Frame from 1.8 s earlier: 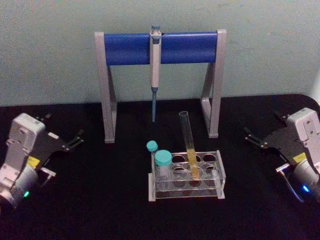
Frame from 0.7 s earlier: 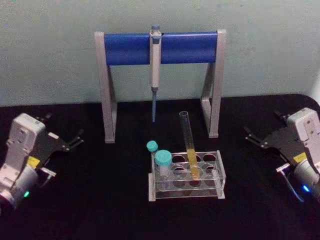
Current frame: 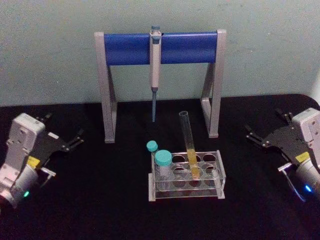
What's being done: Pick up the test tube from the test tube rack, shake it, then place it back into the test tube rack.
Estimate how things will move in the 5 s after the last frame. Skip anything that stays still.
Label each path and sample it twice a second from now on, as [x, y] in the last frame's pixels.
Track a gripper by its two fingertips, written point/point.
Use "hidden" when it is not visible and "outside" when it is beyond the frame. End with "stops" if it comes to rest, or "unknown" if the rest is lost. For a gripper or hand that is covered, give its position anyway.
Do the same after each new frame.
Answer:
glass test tube with yellow liquid: [190, 146] [190, 146] [190, 146] [190, 146] [190, 146] [190, 146] [190, 146] [190, 146] [191, 145] [191, 142] [193, 132]
robot's right gripper: [249, 126]/[278, 111] [237, 123]/[265, 104] [203, 137]/[227, 112] [183, 134]/[204, 110] [176, 133]/[197, 111] [176, 134]/[196, 114] [175, 134]/[196, 113] [178, 130]/[192, 117] [184, 126]/[189, 121] [184, 126]/[189, 121] [187, 115]/[192, 110]

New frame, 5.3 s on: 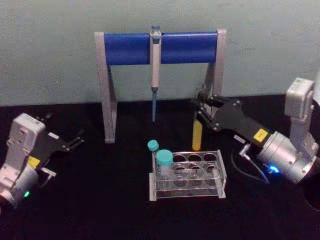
glass test tube with yellow liquid: [198, 118] [210, 107] [198, 108] [192, 123] [216, 121] [206, 105] [209, 102] [215, 102] [220, 102] [197, 101] [207, 127]
robot's right gripper: [194, 100]/[199, 95] [207, 89]/[213, 84] [191, 88]/[197, 82] [184, 108]/[188, 102] [211, 104]/[217, 97] [205, 84]/[212, 79] [186, 92]/[191, 87] [212, 111]/[216, 105] [221, 90]/[226, 84] [194, 80]/[199, 75] [207, 103]/[210, 98]

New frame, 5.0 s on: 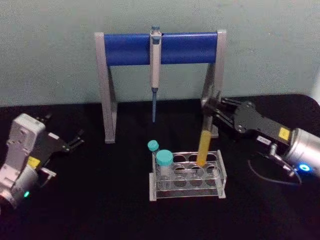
glass test tube with yellow liquid: [207, 127] [219, 115] [208, 108] [199, 118] [202, 125] [199, 127] [196, 132] [194, 136] [193, 141] [192, 143] [192, 144]
robot's right gripper: [207, 103]/[210, 98] [218, 97]/[223, 91] [200, 84]/[206, 78] [202, 100]/[206, 94] [202, 107]/[206, 101] [197, 109]/[201, 103] [192, 113]/[196, 107] [190, 118]/[194, 113] [188, 123]/[192, 118] [186, 126]/[190, 121] [186, 126]/[190, 121]

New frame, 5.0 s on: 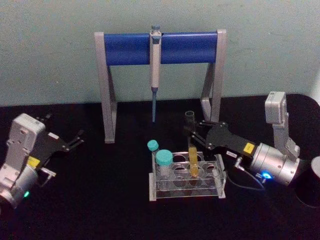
robot's right gripper: [186, 126]/[190, 121] [184, 128]/[191, 118] [180, 133]/[195, 114] [180, 134]/[196, 113] [187, 118]/[205, 97] [224, 95]/[252, 83] [227, 127]/[255, 120] [226, 130]/[253, 123] stops

